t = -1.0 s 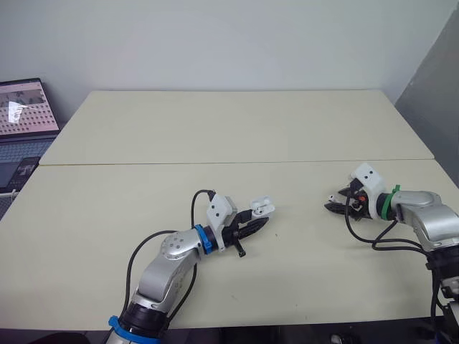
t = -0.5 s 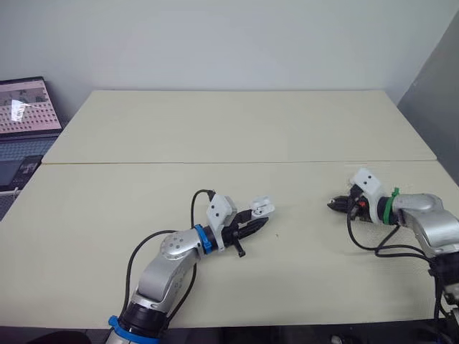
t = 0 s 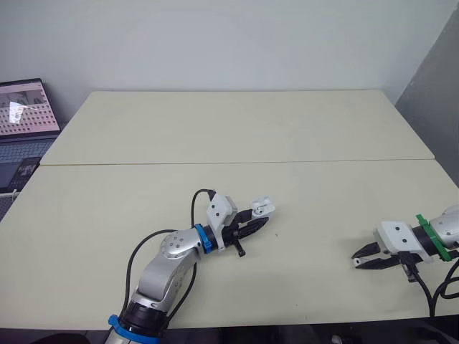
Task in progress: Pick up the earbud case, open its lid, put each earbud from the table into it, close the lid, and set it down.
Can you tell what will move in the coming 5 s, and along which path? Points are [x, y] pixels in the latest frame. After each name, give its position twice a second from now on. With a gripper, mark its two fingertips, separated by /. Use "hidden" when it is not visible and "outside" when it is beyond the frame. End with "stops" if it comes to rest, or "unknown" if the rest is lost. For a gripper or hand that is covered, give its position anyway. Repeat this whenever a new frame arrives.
white earbud case: [263, 208] [263, 208] [264, 206] [265, 206] [265, 206] [265, 206] [265, 205] [267, 200] [268, 195] [274, 191] [276, 185]
white earbud: [360, 262] [364, 272] [367, 273] hidden hidden hidden hidden hidden [296, 168] [286, 169] [283, 173]
white earbud: [259, 211] [260, 211] [260, 209] [261, 209] [261, 209] [261, 209] [262, 207] [263, 203] [265, 198] [271, 193] [272, 187]
left gripper: [263, 210]/[269, 219] [263, 209]/[270, 218] [264, 209]/[270, 217] [265, 207]/[271, 216] [265, 208]/[271, 217] [265, 208]/[270, 217] [265, 206]/[271, 215] [267, 201]/[273, 210] [269, 197]/[275, 205] [275, 192]/[282, 200] [277, 186]/[285, 194]
right gripper: [355, 267]/[351, 258] [361, 279]/[354, 264] [388, 284]/[376, 259] [382, 281]/[375, 264] [376, 278]/[372, 265] [372, 275]/[370, 266] [359, 258]/[359, 252] [330, 221]/[332, 215] [301, 184]/[305, 177] [280, 170]/[286, 163] [278, 176]/[284, 168]

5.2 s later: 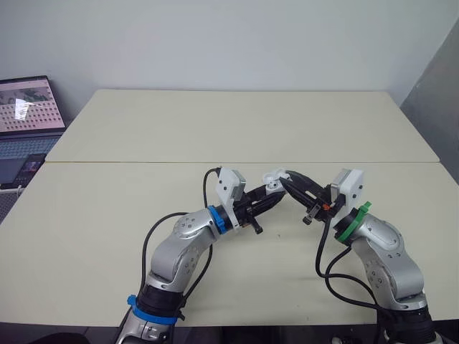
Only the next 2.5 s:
white earbud case: [276, 182] [271, 192] [274, 226] [273, 221] [272, 216] [270, 211]
white earbud: [284, 176] [276, 191] [281, 226] hidden hidden hidden
white earbud: [272, 185] [267, 194] [267, 226] hidden hidden hidden
left gripper: [277, 184]/[285, 192] [271, 193]/[278, 202] [274, 227]/[278, 239] [274, 221]/[277, 232] [273, 216]/[277, 226] [273, 210]/[276, 219]
right gripper: [279, 178]/[285, 171] [287, 173]/[301, 159] [297, 204]/[301, 201] [304, 211]/[308, 208] [312, 219]/[314, 215] [319, 226]/[321, 223]

